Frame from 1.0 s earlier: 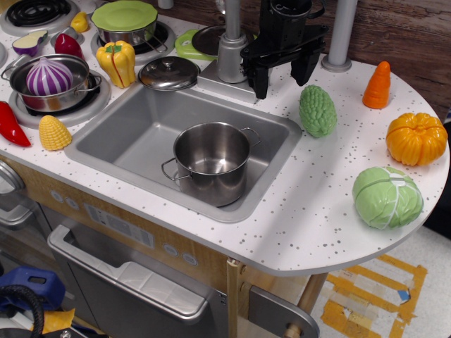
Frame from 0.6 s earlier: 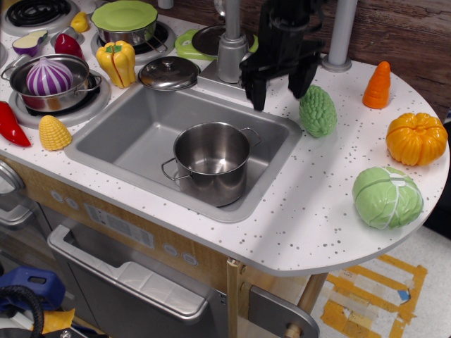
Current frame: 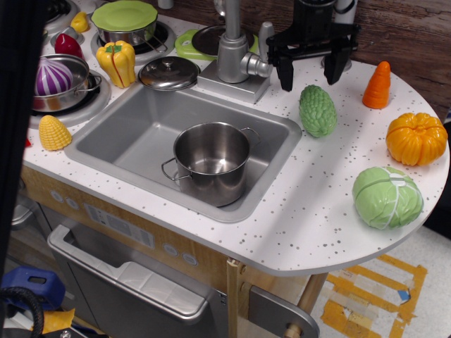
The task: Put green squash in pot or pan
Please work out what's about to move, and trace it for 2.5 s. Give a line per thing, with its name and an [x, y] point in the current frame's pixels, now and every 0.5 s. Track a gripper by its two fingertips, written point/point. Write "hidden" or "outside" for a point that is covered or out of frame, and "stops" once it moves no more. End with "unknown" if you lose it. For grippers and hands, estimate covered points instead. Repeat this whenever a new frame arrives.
bumpy green squash: [318, 111] [318, 111] [319, 111] [305, 107] [259, 80] [216, 113]
black gripper: [288, 90]/[331, 84] [293, 101]/[335, 96] [297, 111]/[338, 105] [284, 110]/[324, 107] [238, 79]/[282, 83] [195, 113]/[237, 116]

